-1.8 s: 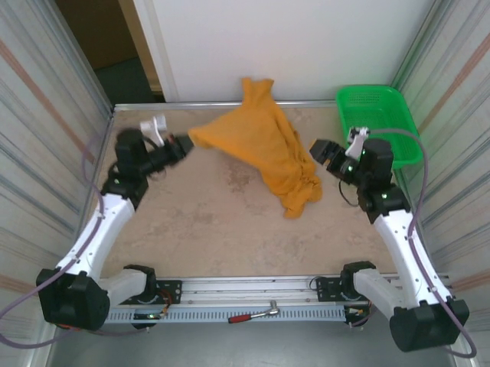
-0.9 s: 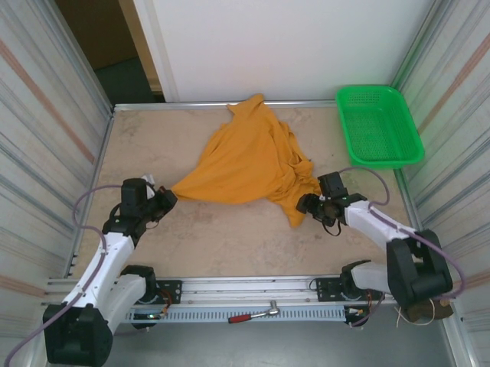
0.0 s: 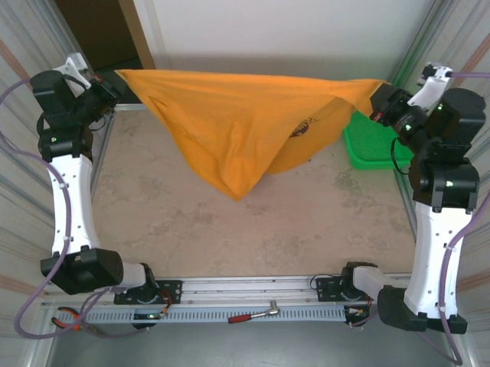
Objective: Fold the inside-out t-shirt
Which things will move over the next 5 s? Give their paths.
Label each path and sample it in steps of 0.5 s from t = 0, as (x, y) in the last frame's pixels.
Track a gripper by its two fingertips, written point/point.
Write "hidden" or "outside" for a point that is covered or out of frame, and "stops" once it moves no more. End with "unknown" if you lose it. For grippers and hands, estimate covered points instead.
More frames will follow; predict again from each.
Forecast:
orange t-shirt: (245, 121) (260, 141) (257, 186) (256, 195) (256, 195) (256, 195) (256, 188) (256, 156) (254, 128) (254, 129) (252, 177)
robot's left gripper: (124, 77)/(124, 77) (129, 87)/(129, 86) (171, 148)/(174, 141) (195, 172)/(203, 165) (205, 199)/(215, 194) (204, 206)/(214, 201) (209, 208)/(211, 207) (192, 155)/(192, 155) (141, 70)/(141, 70) (147, 80)/(147, 79) (168, 134)/(169, 134)
robot's right gripper: (379, 86)/(379, 86) (383, 87)/(384, 88) (321, 147)/(321, 147) (319, 143)/(319, 143) (319, 143)/(319, 143) (318, 142)/(318, 142) (319, 141)/(319, 141) (338, 119)/(338, 120) (378, 65)/(378, 65) (372, 86)/(372, 86) (309, 121)/(313, 125)

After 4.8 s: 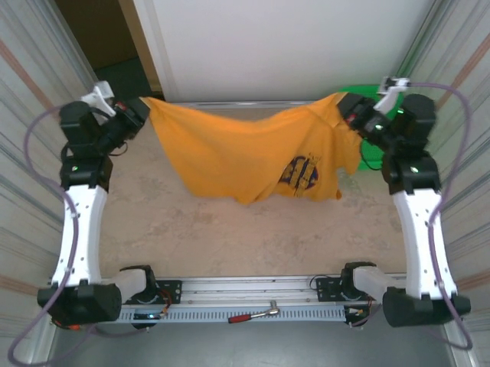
orange t-shirt: (259, 151) (249, 190) (250, 193) (251, 199) (251, 199) (251, 199) (250, 153) (247, 99) (249, 103) (256, 134) (273, 150)
robot's left gripper: (151, 103)/(151, 103) (174, 154)/(174, 153) (168, 151)/(168, 151) (163, 148)/(163, 148) (163, 151)/(163, 151) (163, 153)/(163, 152) (154, 119)/(154, 118) (120, 37)/(120, 36) (104, 19)/(104, 19) (126, 64)/(127, 64) (147, 108)/(147, 108)
robot's right gripper: (338, 97)/(338, 97) (305, 131)/(315, 140) (283, 197)/(289, 200) (312, 170)/(322, 178) (294, 170)/(303, 177) (296, 179)/(298, 181) (329, 110)/(329, 111) (397, 45)/(397, 45) (447, 12)/(447, 13) (420, 36)/(420, 36) (402, 74)/(402, 74)

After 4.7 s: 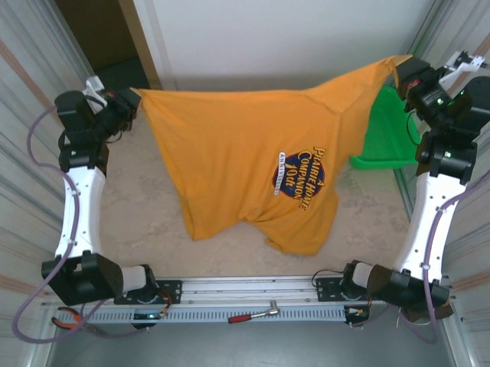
orange t-shirt: (259, 157) (282, 145) (272, 157) (251, 178) (247, 182) (247, 182) (249, 177) (253, 168) stops
robot's left gripper: (141, 94)/(141, 93) (143, 107)/(143, 107) (148, 95)/(148, 94) (179, 125)/(179, 124) (170, 109)/(180, 101) (173, 168)/(186, 160) (183, 227)/(196, 219) (179, 182)/(180, 182) (180, 175)/(180, 175) (174, 171)/(179, 166) (168, 164)/(176, 157)
robot's right gripper: (399, 59)/(399, 60) (412, 68)/(412, 69) (403, 53)/(404, 53) (313, 113)/(313, 113) (298, 94)/(309, 103) (310, 169)/(330, 182) (310, 199)/(318, 205) (318, 155)/(319, 155) (305, 158)/(318, 167) (299, 187)/(313, 192) (307, 180)/(307, 180)

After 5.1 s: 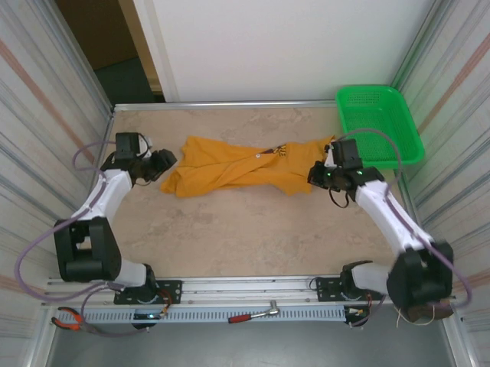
orange t-shirt: (256, 166) (274, 188) (274, 188) (272, 185) (260, 175) (262, 180) (262, 180) (262, 180) (262, 177) (260, 167) (258, 163)
robot's left gripper: (167, 168)/(175, 161) (181, 199)/(193, 193) (188, 200)/(200, 196) (193, 170)/(193, 169) (167, 128)/(168, 127) (174, 163)/(182, 154) (176, 187)/(187, 178) (176, 179)/(188, 171) (179, 173)/(179, 172) (162, 138)/(162, 137) (134, 96)/(134, 96)
robot's right gripper: (310, 176)/(311, 176) (326, 220)/(326, 220) (325, 223)/(325, 224) (328, 213)/(329, 213) (341, 205)/(341, 205) (334, 213)/(334, 213) (334, 210)/(334, 210) (335, 209)/(335, 209) (338, 204)/(338, 204) (358, 157)/(358, 157) (397, 106)/(397, 106)

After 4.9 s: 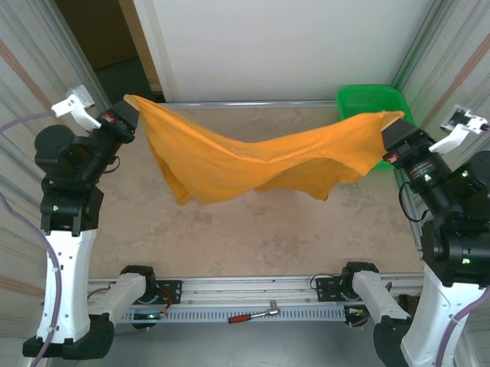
orange t-shirt: (259, 158) (256, 180) (251, 167) (247, 154) (250, 158) (254, 162) (256, 167) (255, 175) (253, 183) stops
robot's left gripper: (135, 100)/(135, 100) (167, 107)/(167, 107) (172, 110)/(182, 102) (197, 160)/(211, 155) (209, 194)/(224, 192) (214, 187)/(214, 187) (171, 153)/(172, 152) (174, 158)/(183, 150) (167, 186)/(177, 176) (168, 195)/(177, 184) (169, 195)/(179, 185)
robot's right gripper: (390, 116)/(390, 116) (351, 80)/(351, 80) (298, 81)/(311, 91) (308, 153)/(324, 164) (300, 186)/(315, 196) (304, 187)/(305, 187) (342, 169)/(342, 169) (327, 157)/(338, 168) (332, 202)/(347, 217) (335, 213)/(348, 227) (340, 218)/(341, 219)

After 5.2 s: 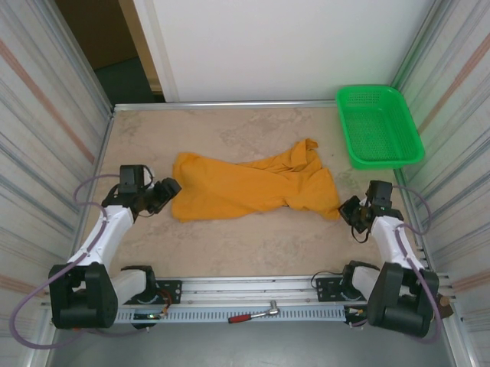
orange t-shirt: (253, 186) (253, 186) (253, 185) (253, 185) (255, 181) (254, 125) (253, 96) (248, 98) (252, 76) (254, 67) (249, 80)
robot's left gripper: (169, 199)/(180, 189) (171, 214)/(183, 206) (172, 210)/(183, 202) (174, 215)/(183, 210) (172, 192)/(172, 191) (136, 83)/(136, 82) (91, 11)/(91, 10) (130, 30)/(130, 29) (103, 4)/(103, 4) (87, 5)/(87, 5) (125, 25)/(125, 24)
robot's right gripper: (341, 211)/(341, 212) (348, 196)/(348, 197) (348, 197)/(348, 197) (348, 195)/(348, 195) (353, 178)/(353, 178) (405, 76)/(405, 76) (479, 12)/(479, 12) (404, 1)/(403, 1) outside outside outside

